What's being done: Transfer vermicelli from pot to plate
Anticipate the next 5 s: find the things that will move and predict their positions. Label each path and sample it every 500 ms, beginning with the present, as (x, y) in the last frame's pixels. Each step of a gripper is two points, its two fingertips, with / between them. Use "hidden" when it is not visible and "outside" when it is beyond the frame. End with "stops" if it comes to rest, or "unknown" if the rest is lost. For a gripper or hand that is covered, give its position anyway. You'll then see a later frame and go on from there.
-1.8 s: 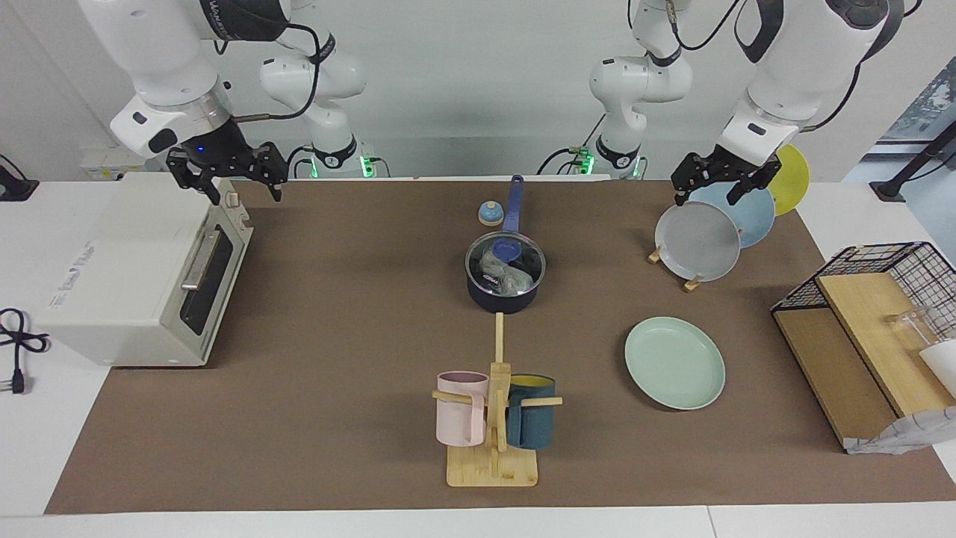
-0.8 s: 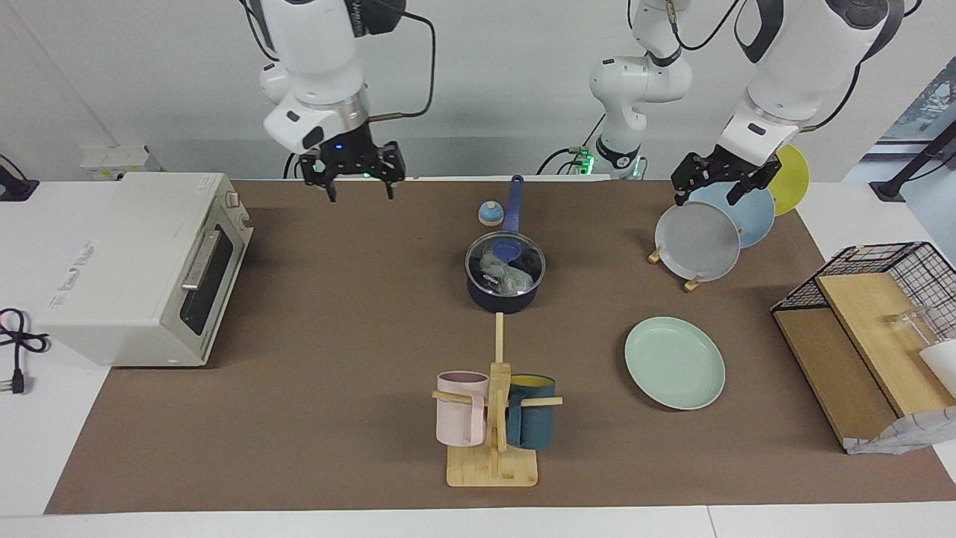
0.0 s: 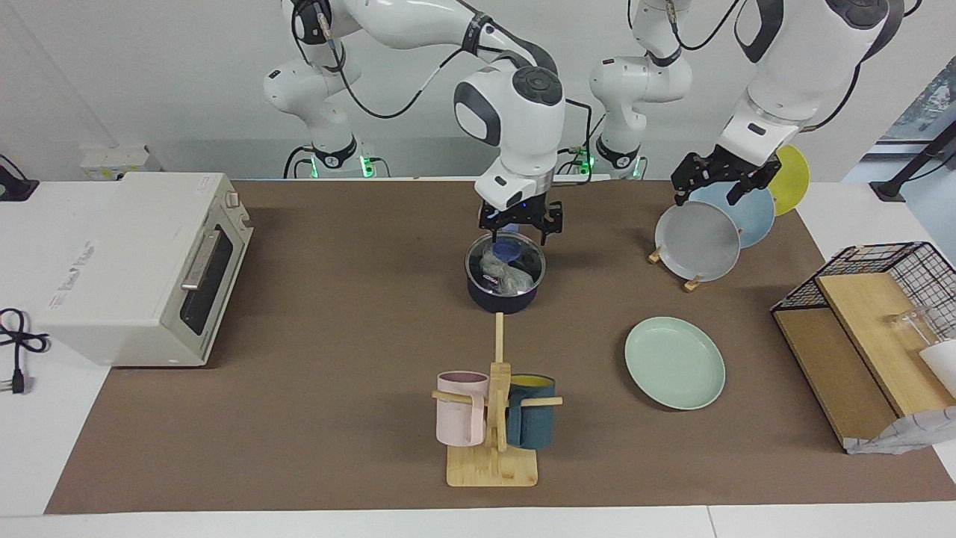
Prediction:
glass pot lid with blue knob: (505, 263) (505, 263) (505, 263) (505, 263) (503, 263) (479, 268) (396, 295) (339, 313) (324, 319) stops
left gripper: (494, 244)/(542, 245) (493, 253)/(540, 256) (493, 254)/(532, 257) (493, 254)/(525, 257) (490, 252)/(521, 255) (465, 257)/(496, 259) (379, 285)/(413, 282) (318, 307)/(352, 301) (301, 313)/(335, 307) (301, 313)/(335, 307) (293, 306)/(335, 298)
right gripper: (680, 205)/(732, 205) (680, 205)/(732, 205) (680, 205)/(732, 205) (679, 205)/(732, 205) (678, 205)/(730, 205) (668, 208)/(720, 209) (624, 218)/(677, 224) (531, 246)/(582, 254) (497, 262)/(545, 271) (490, 268)/(535, 277) (488, 271)/(526, 280)

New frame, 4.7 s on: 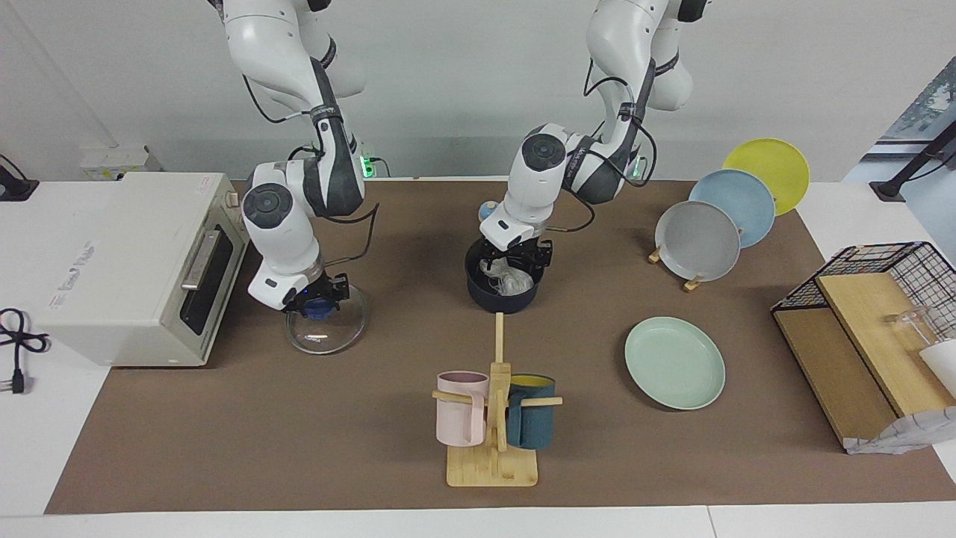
white vermicelli bundle: (505, 273) (505, 274) (506, 274) (513, 267) (557, 242) (642, 270) (674, 320) (674, 346) (678, 358) stops
left gripper: (302, 312)/(336, 306) (289, 302)/(334, 293) (265, 266)/(321, 256) (231, 208)/(293, 200) (224, 197)/(284, 191) (218, 197)/(278, 193) (215, 200)/(274, 197) (211, 192)/(272, 191) (209, 190)/(269, 188) (207, 189)/(268, 188) (198, 197)/(260, 197)
right gripper: (488, 269)/(533, 278) (488, 272)/(523, 281) (493, 270)/(517, 277) (511, 260)/(523, 263) (557, 239)/(568, 241) (646, 271)/(655, 273) (679, 323)/(687, 327) (677, 347)/(685, 352) (678, 360)/(686, 364) (676, 362)/(697, 366) (678, 335)/(728, 343)

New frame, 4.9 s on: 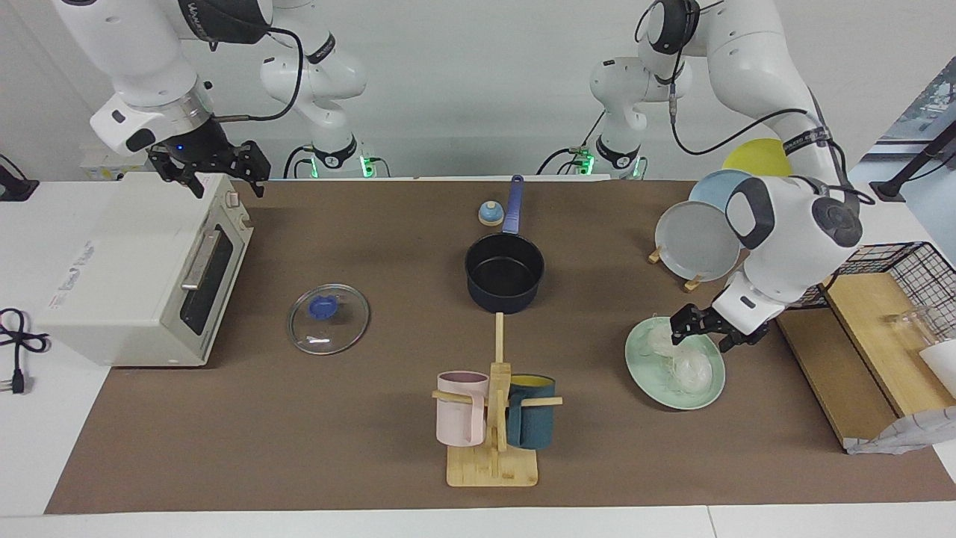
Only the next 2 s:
right gripper: (675, 342)/(724, 351) (696, 287)/(750, 292) (693, 224)/(745, 227) (685, 204)/(737, 207) (696, 200)/(748, 202)

